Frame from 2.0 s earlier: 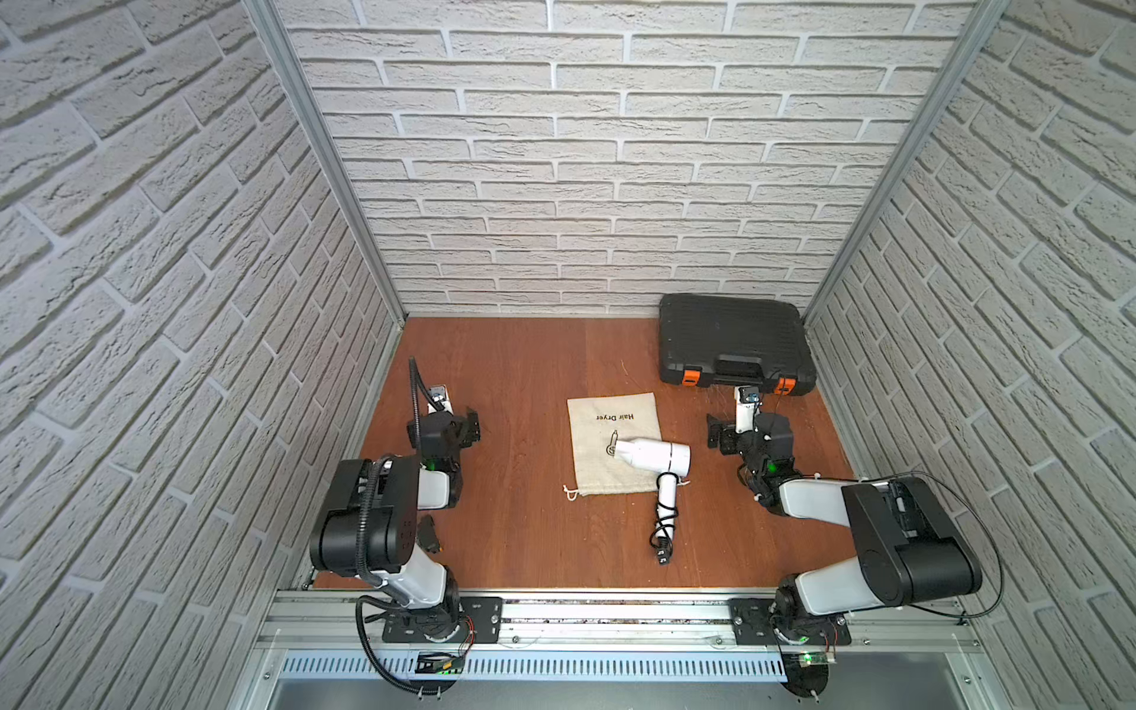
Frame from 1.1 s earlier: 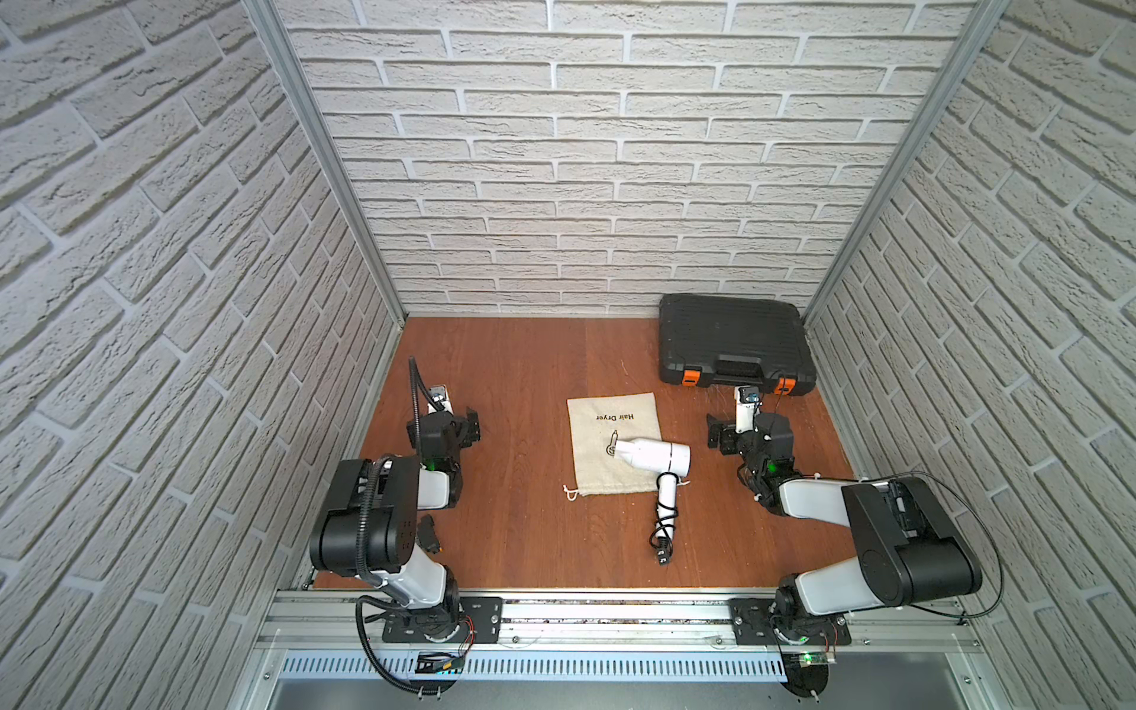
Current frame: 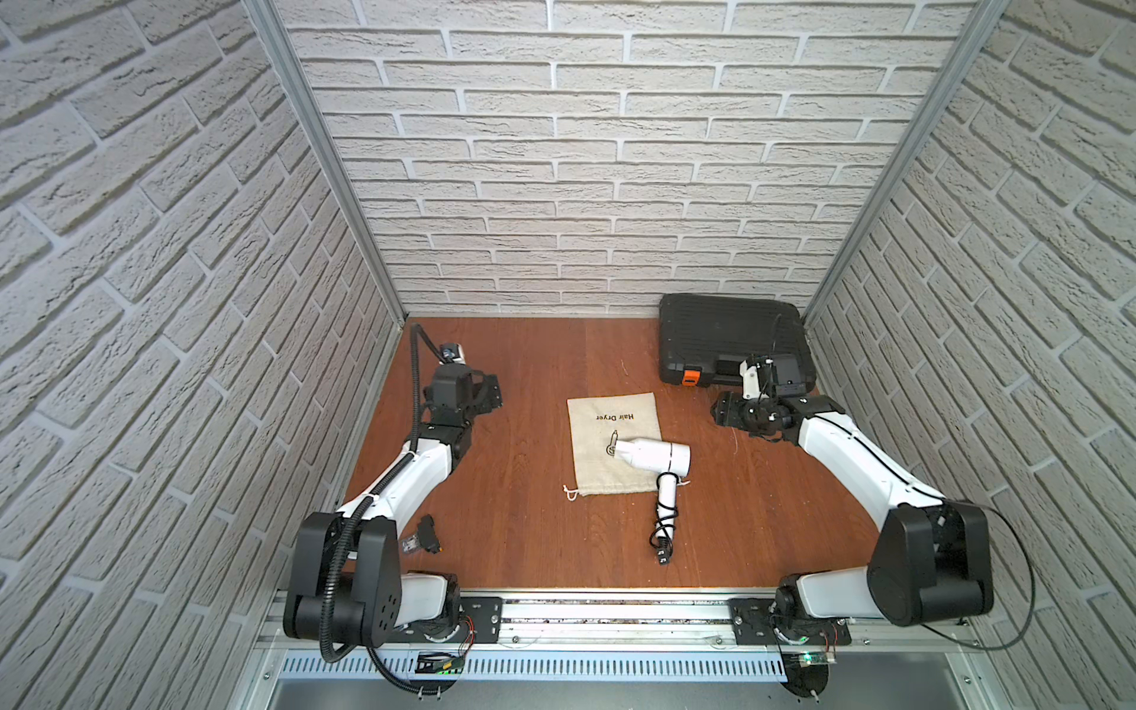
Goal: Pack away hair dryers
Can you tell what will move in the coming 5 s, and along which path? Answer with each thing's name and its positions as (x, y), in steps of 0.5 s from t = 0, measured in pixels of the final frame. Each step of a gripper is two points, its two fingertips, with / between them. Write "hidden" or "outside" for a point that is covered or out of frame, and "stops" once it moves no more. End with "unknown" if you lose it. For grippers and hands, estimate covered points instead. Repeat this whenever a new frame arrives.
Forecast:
white hair dryer: (659, 476) (659, 476) (658, 475) (644, 463) (619, 440) (620, 439) (621, 438) (621, 430) (622, 421) stops
beige drawstring bag: (616, 444) (616, 444) (615, 444) (600, 438) (572, 426) stops
robot's left gripper: (446, 387)/(489, 379) (505, 418)/(546, 418) (536, 412)/(575, 416) (530, 419)/(570, 422) (510, 424)/(551, 421) (504, 426)/(544, 417) (506, 426)/(546, 417) (517, 413)/(555, 402) (559, 392)/(591, 385) (593, 394)/(616, 391) (605, 411)/(625, 410)
robot's right gripper: (713, 410)/(741, 416) (691, 483)/(722, 489) (665, 498)/(696, 502) (642, 480)/(661, 480) (615, 446)/(636, 444) (627, 461)/(650, 458) (622, 467)/(639, 464) (629, 459)/(644, 455) (633, 448)/(647, 442) stops

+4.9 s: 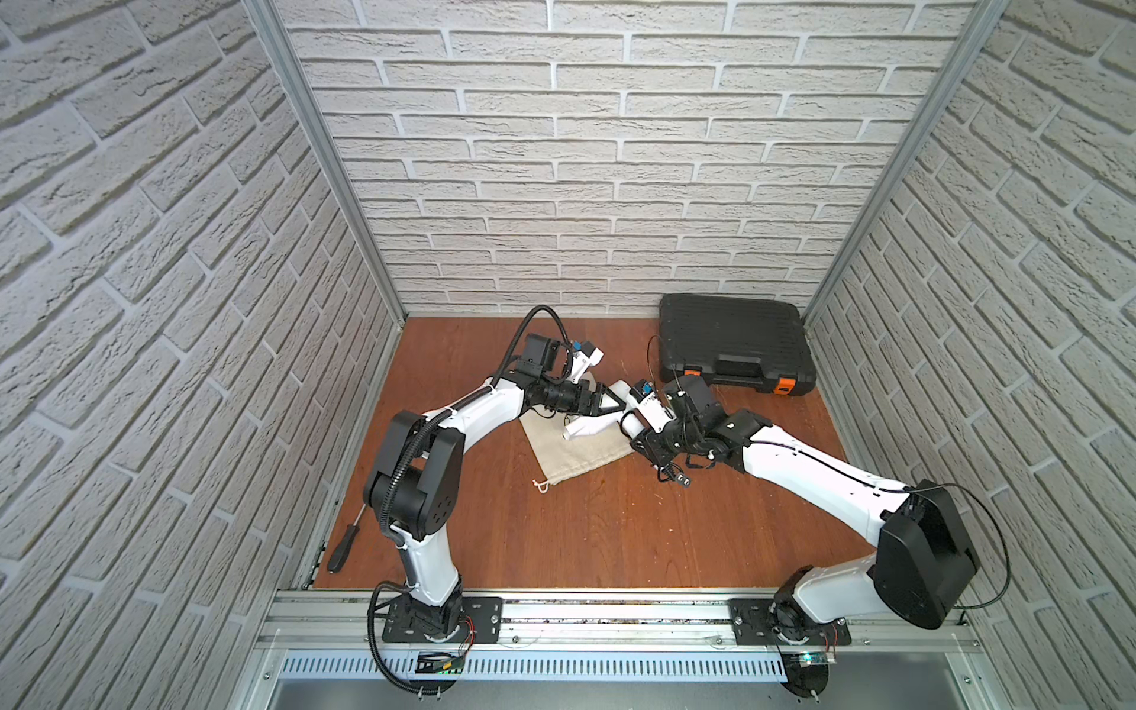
white hair dryer: (621, 419) (622, 419) (623, 415) (617, 401) (602, 392) (584, 385) (595, 389) (596, 385) (595, 377) stops
robot's left gripper: (605, 409)/(626, 408) (609, 413)/(624, 412) (610, 410)/(625, 406) (604, 386)/(624, 382) (584, 382)/(606, 377) (563, 373)/(585, 369) (576, 376)/(596, 376) (581, 372)/(599, 372) (579, 364)/(598, 363) (584, 350)/(605, 347) (581, 360)/(603, 354)
robot's right gripper: (632, 444)/(644, 434) (636, 444)/(649, 434) (638, 433)/(652, 427) (628, 406)/(643, 405) (616, 404)/(631, 403) (621, 400)/(636, 399) (624, 401)/(632, 402) (618, 410)/(622, 411) (613, 400)/(617, 402) (607, 378)/(611, 381) (607, 386)/(614, 390)

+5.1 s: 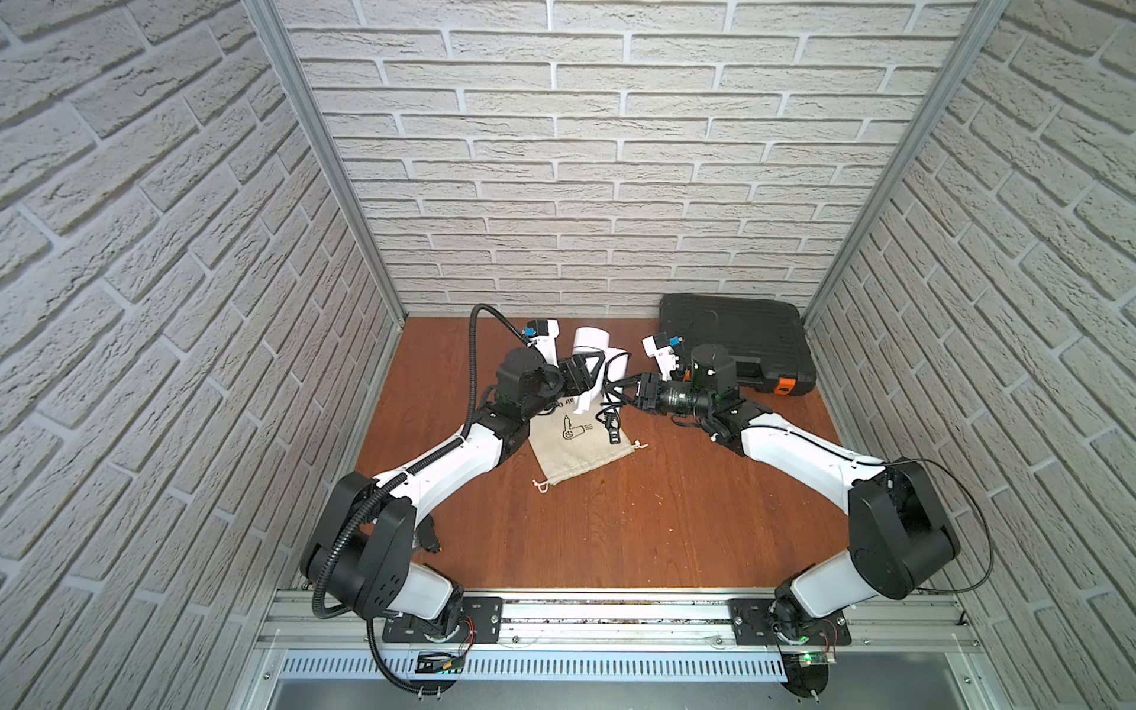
white hair dryer: (596, 371) (596, 367) (602, 364) (600, 364) (644, 385) (663, 408) (672, 417) (675, 421) (677, 427) stops
robot's left gripper: (580, 360)/(601, 355) (583, 357)/(602, 350) (590, 354)/(607, 347) (587, 355)/(611, 348) (546, 364)/(586, 361) (564, 433)/(574, 435) (580, 431)/(589, 432) (578, 414)/(593, 412) (578, 419)/(598, 428) (581, 440)/(597, 452) (575, 446)/(588, 457)
robot's right gripper: (606, 388)/(613, 392) (610, 381)/(616, 384) (610, 374)/(615, 378) (611, 373)/(615, 377) (653, 387)/(660, 393) (678, 411)/(687, 417) (680, 416)/(689, 422) (683, 421)/(692, 427) stops

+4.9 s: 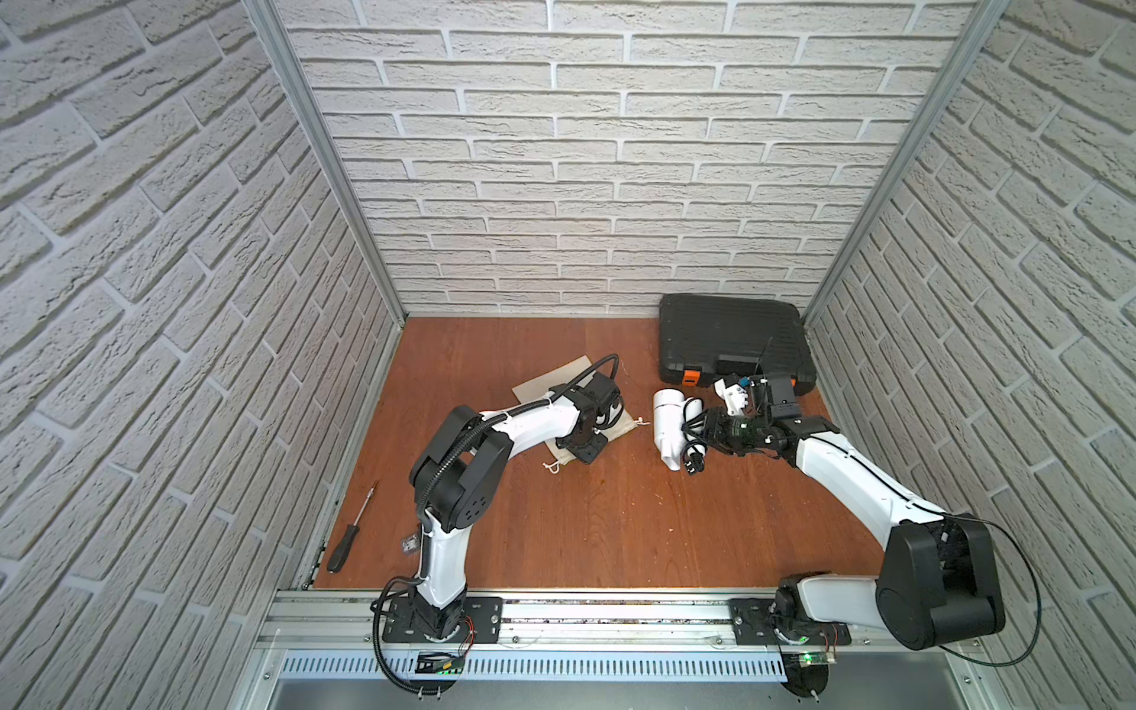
white hair dryer: (678, 430) (678, 430) (672, 437) (650, 456) (633, 463) (628, 460) (630, 455) (633, 450) (628, 445) (627, 442) (627, 429)
beige drawstring bag: (575, 406) (575, 406) (575, 405) (575, 397) (584, 394) (600, 394) (607, 395) (607, 396) (614, 396) stops
robot's left gripper: (576, 444)/(591, 456) (578, 448)/(584, 453) (581, 447)/(583, 449) (580, 429)/(581, 430) (598, 405)/(599, 406) (617, 401)/(618, 402) (607, 406)/(608, 407) (614, 404)/(615, 405) (631, 393)/(632, 393) (636, 399)/(637, 399) (627, 404)/(629, 404)
robot's right gripper: (683, 428)/(693, 435) (683, 428)/(693, 435) (683, 433)/(693, 439) (656, 457)/(667, 459) (639, 465)/(649, 465) (632, 457)/(643, 457) (641, 452)/(652, 452) (641, 445)/(652, 447) (631, 447)/(642, 449) (630, 438)/(642, 440) (639, 426)/(649, 431)

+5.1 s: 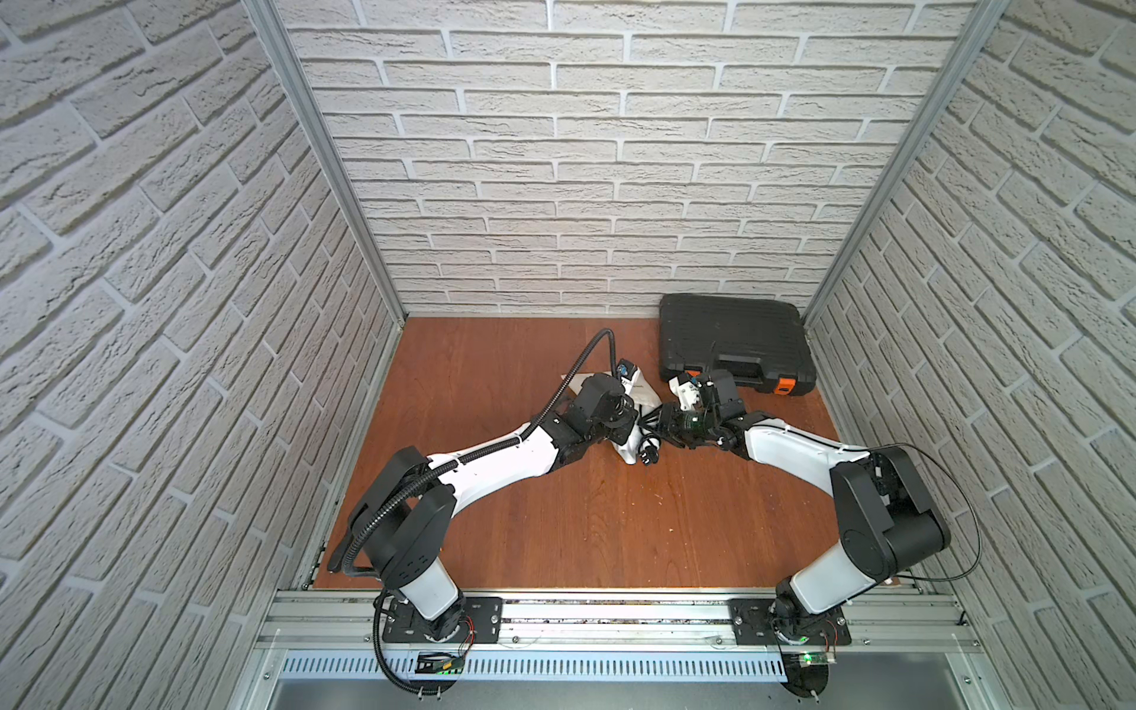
beige drawstring bag: (616, 403) (614, 401) (614, 405) (609, 412) (605, 421) (605, 426) (606, 422) (613, 410) (622, 412) (628, 412) (635, 412)
robot's left gripper: (627, 407)/(628, 408) (624, 423)/(626, 424) (633, 426)/(635, 427) (633, 415)/(634, 416) (642, 411)/(644, 412) (643, 416)/(644, 417) (650, 418)/(651, 418) (646, 433)/(648, 433) (650, 440)/(651, 441) (654, 440)/(655, 441) (664, 433)/(666, 433)
robot's right gripper: (639, 423)/(648, 429) (644, 411)/(650, 420) (643, 409)/(649, 418) (633, 411)/(641, 416) (626, 417)/(635, 420) (630, 422)/(637, 423) (634, 415)/(640, 418) (641, 409)/(647, 414) (649, 412)/(657, 419) stops

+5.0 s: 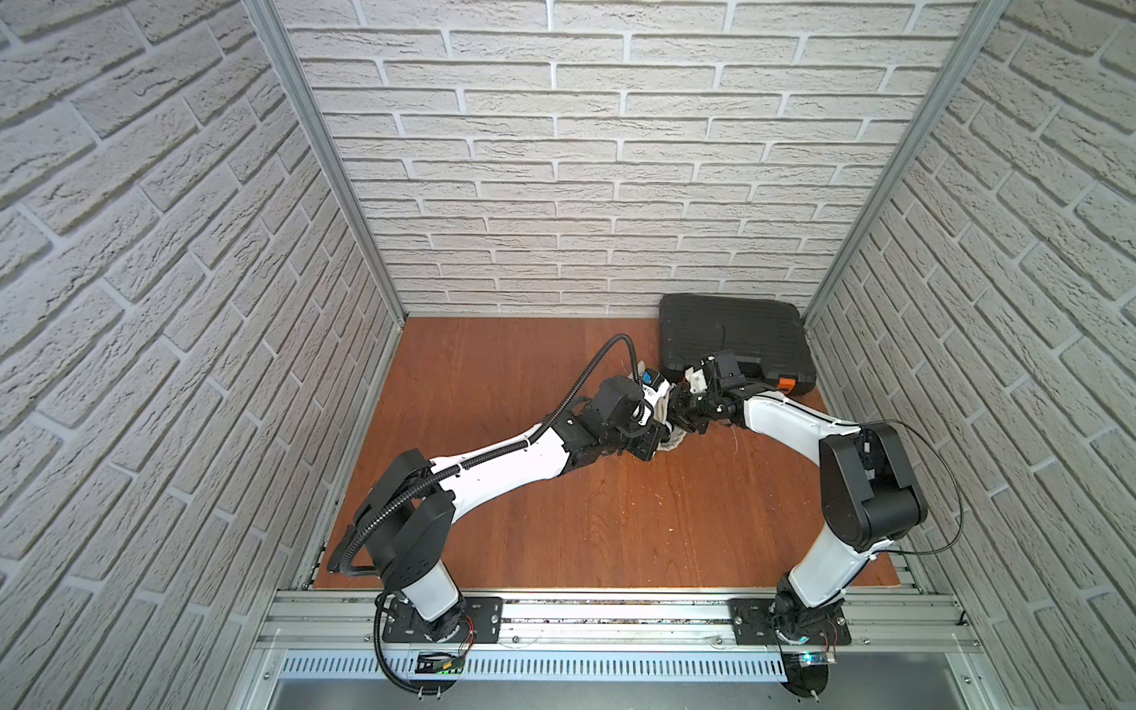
white hair dryer: (643, 414) (642, 408) (639, 405) (632, 405) (628, 405) (623, 406) (621, 406) (618, 406) stops
beige drawstring bag: (635, 412) (637, 402) (634, 398) (628, 398) (625, 399) (619, 401) (617, 402) (612, 402) (603, 399) stops
robot's left gripper: (664, 433)/(666, 433) (649, 420)/(651, 420) (648, 418)/(649, 419) (636, 411)/(637, 411) (636, 405)/(638, 405) (639, 406)/(641, 407) (647, 407)/(649, 407) (647, 407)/(649, 407) (644, 414)/(645, 414) stops
robot's right gripper: (656, 408)/(666, 417) (657, 403)/(667, 412) (653, 401)/(663, 410) (642, 405)/(662, 421) (646, 416)/(663, 431) (641, 428)/(655, 446) (638, 431)/(643, 437) (633, 427)/(645, 441) (630, 430)/(636, 437) (632, 424)/(635, 428) (633, 428)/(646, 436)

